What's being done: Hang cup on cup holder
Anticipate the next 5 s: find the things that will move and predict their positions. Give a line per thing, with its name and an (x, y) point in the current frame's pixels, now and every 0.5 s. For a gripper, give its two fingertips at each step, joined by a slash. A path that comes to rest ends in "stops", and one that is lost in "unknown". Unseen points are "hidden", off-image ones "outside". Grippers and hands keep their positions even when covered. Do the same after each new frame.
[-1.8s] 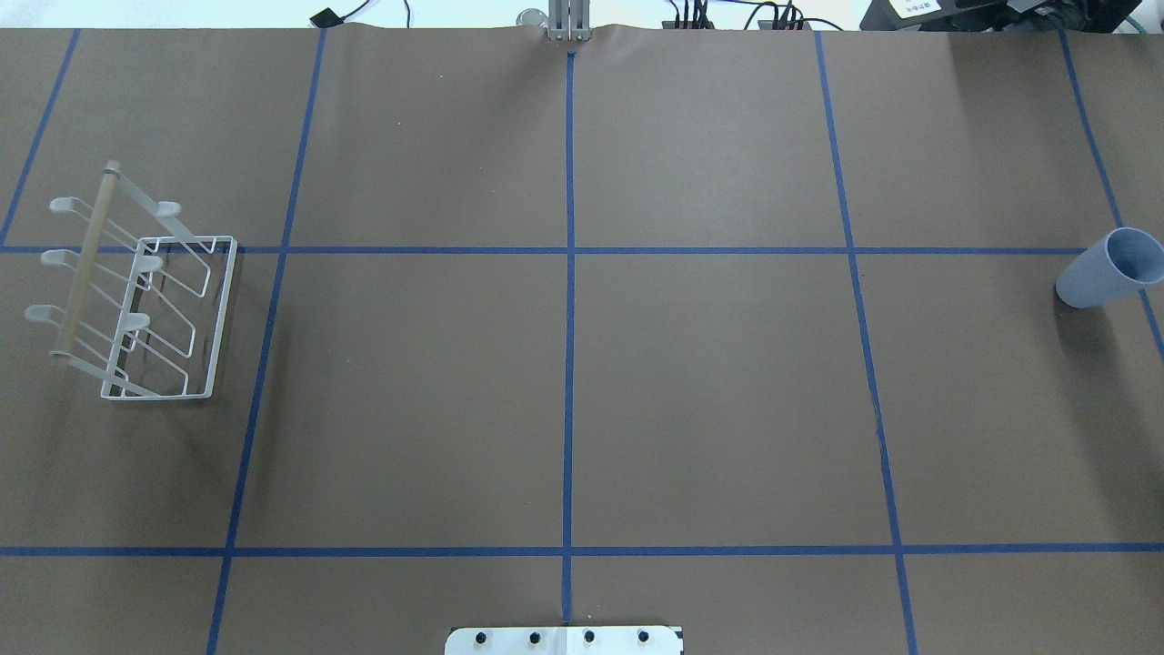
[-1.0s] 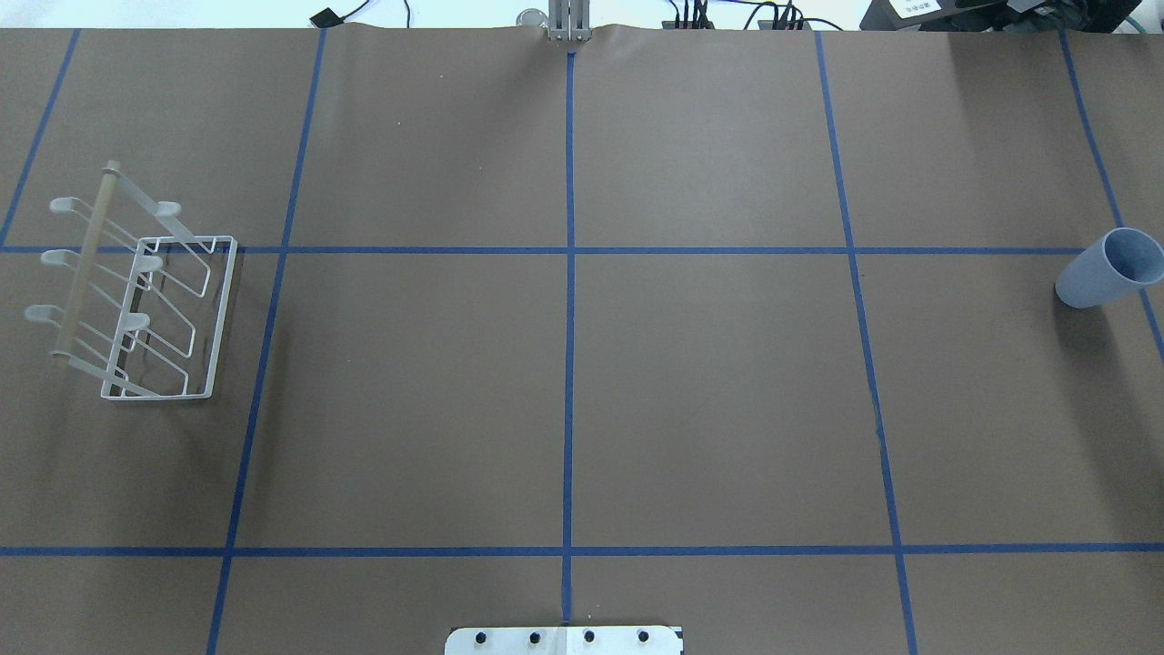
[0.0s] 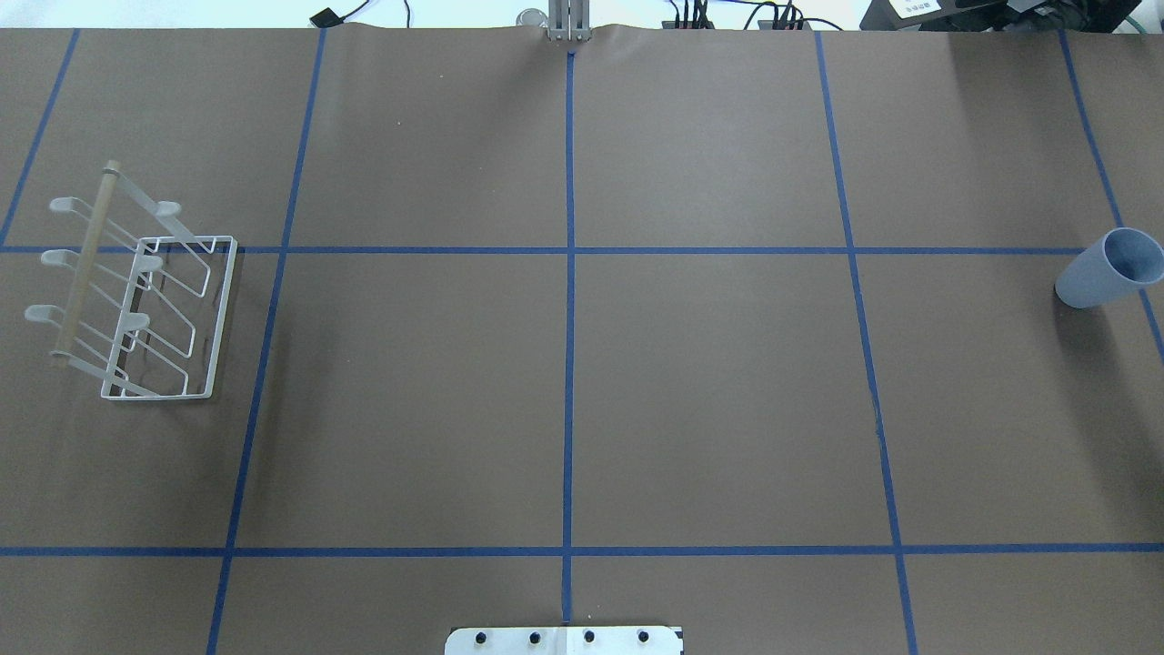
light blue cup: (1109, 267) (1109, 267) (1109, 267) (1109, 267) (1109, 267) (1109, 267) (1109, 267) (1106, 261) (1097, 233) (1047, 180) (986, 143)
robot's right gripper: outside outside outside (1156, 238)/outside (1131, 256)/outside (1130, 263)/outside (1123, 267)/outside (1124, 273)/(1132, 272) (1123, 236)/(1126, 236) (1077, 181)/(1080, 182) (993, 158)/(995, 160)

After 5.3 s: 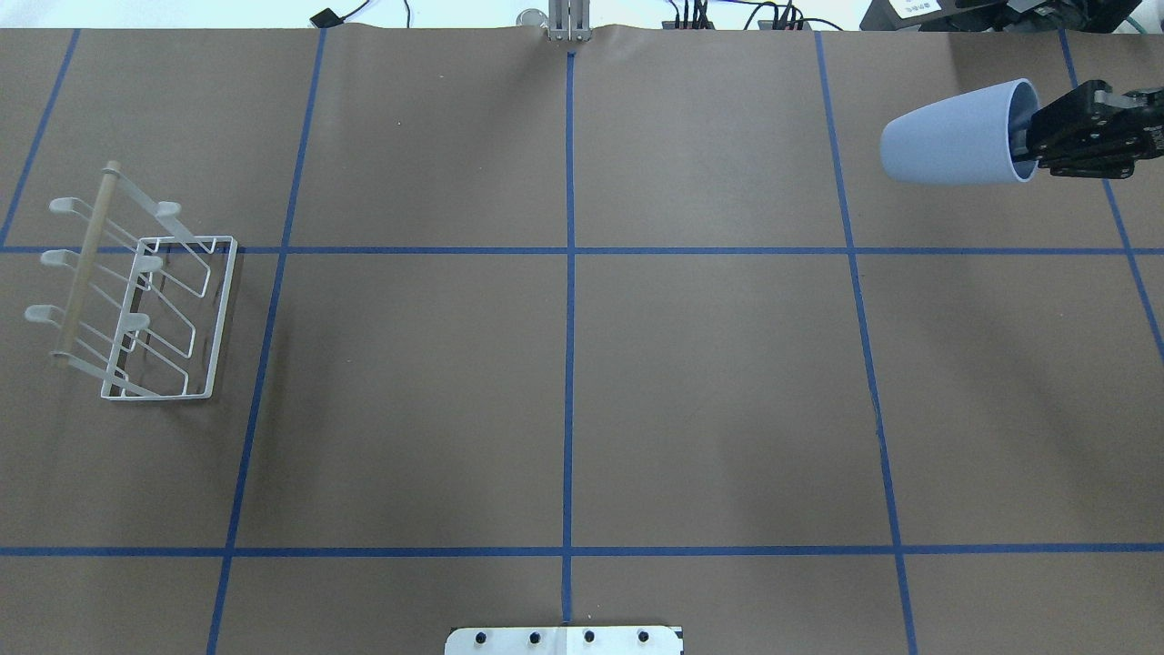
light blue cup: (964, 135) (939, 149) (924, 176) (906, 181) (851, 206) (781, 242) (734, 262) (712, 265) (720, 255) (731, 241) (729, 238)
robot's left gripper: outside (51, 65)/(87, 11) (242, 74)/(263, 0) (429, 117)/(415, 14) (540, 175)/(521, 69) (580, 204)/(562, 94) (613, 227)/(600, 116) (621, 234)/(605, 117) (625, 250)/(611, 136) (630, 261)/(618, 148) (636, 268)/(624, 154)
robot's right gripper: (976, 156)/(978, 158) (941, 172)/(941, 175) (916, 196)/(915, 198) (894, 206)/(892, 209) (825, 215)/(823, 218) (752, 268)/(750, 271) (716, 286)/(715, 288) (709, 286)/(708, 288) (715, 275)/(715, 277) (724, 263)/(724, 265) (725, 260)/(724, 262)

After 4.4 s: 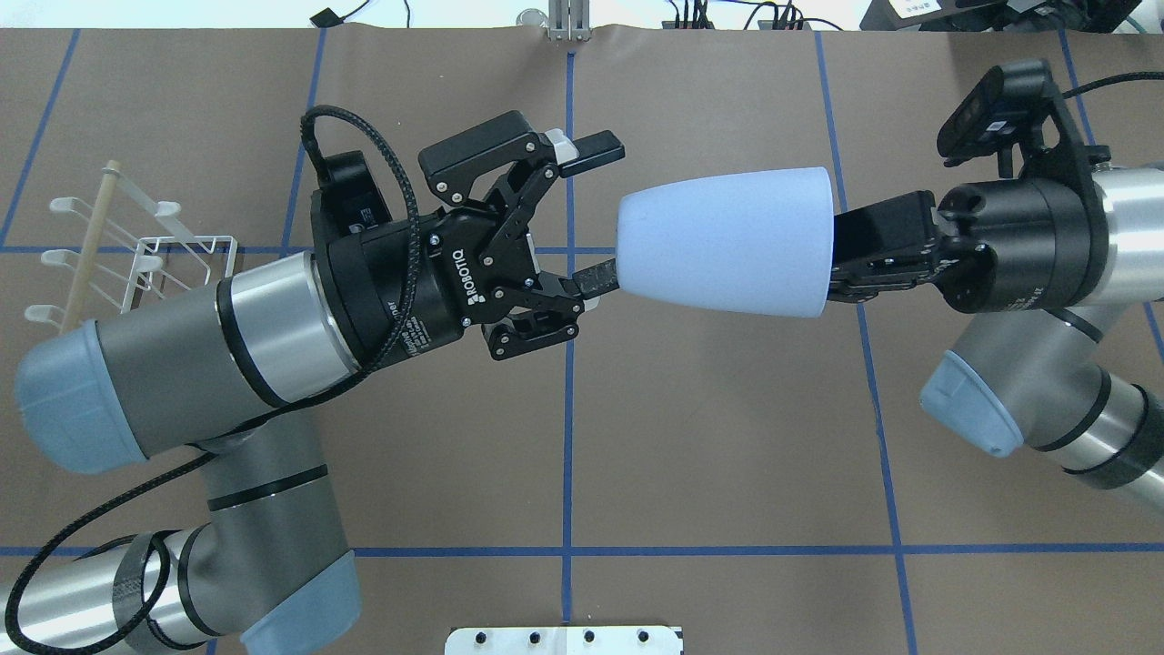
light blue cup: (731, 242) (730, 239) (728, 236) (728, 235) (727, 239) (722, 245) (716, 234) (663, 183) (563, 121) (443, 89) (315, 61)
robot's left gripper: (629, 261)/(617, 149) (634, 262)/(620, 148) (646, 288)/(636, 176) (662, 292)/(649, 177) (666, 291)/(653, 181) (665, 284)/(658, 202) (658, 290)/(651, 208) (600, 201)/(599, 116) (516, 143)/(544, 84) (393, 86)/(441, 56) (252, 31)/(312, 25)
robot's right gripper: (723, 265)/(722, 267) (725, 260)/(725, 262) (724, 258)/(723, 260) (724, 258)/(724, 260) (724, 257)/(723, 259) (734, 223)/(727, 248) (805, 182)/(784, 232) (951, 96)/(939, 145) (1059, 17)/(1087, 28) (1130, 17)/outside outside

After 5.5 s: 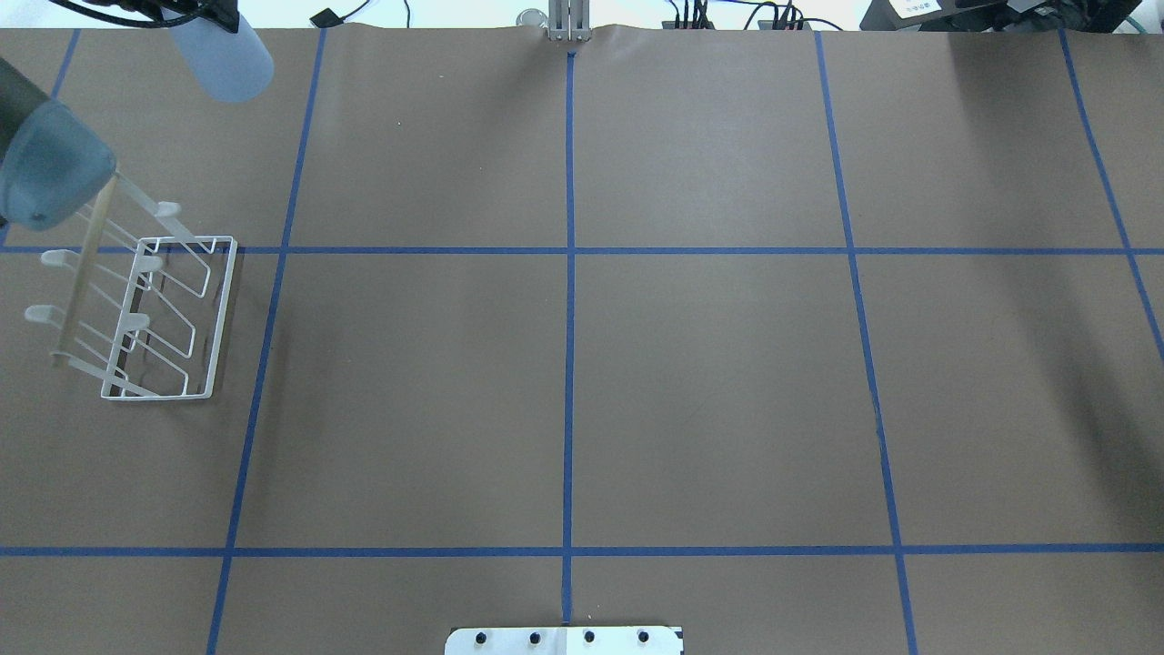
light blue cup: (222, 47) (167, 85) (157, 122) (148, 151) (144, 163) (144, 172) (148, 187) (155, 207) (153, 221) (196, 243) (197, 245)
robot's left gripper: (169, 14)/(231, 22) (122, 48)/(179, 60) (110, 97)/(165, 107) (105, 114)/(159, 124) (98, 126)/(153, 135) (100, 135)/(154, 145) (105, 152)/(157, 161) (116, 174)/(167, 182) (110, 189)/(161, 198) (83, 207)/(152, 221) (58, 215)/(131, 231)

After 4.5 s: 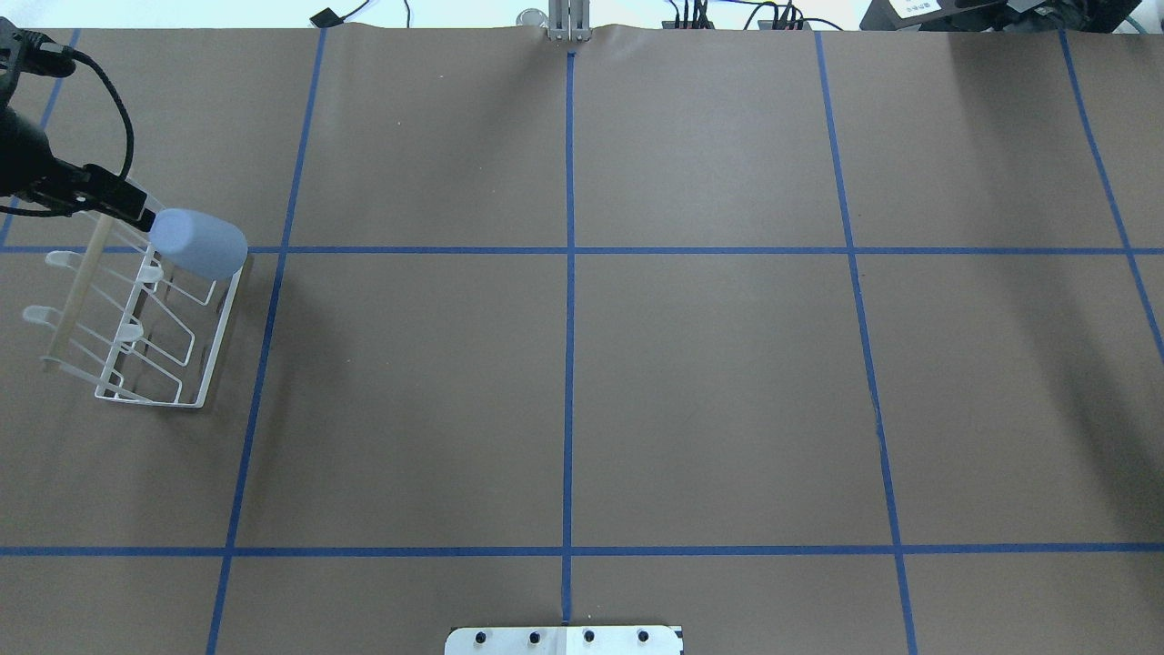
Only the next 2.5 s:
robot's left gripper: (81, 208)/(150, 222) (56, 214)/(130, 230) outside outside outside outside

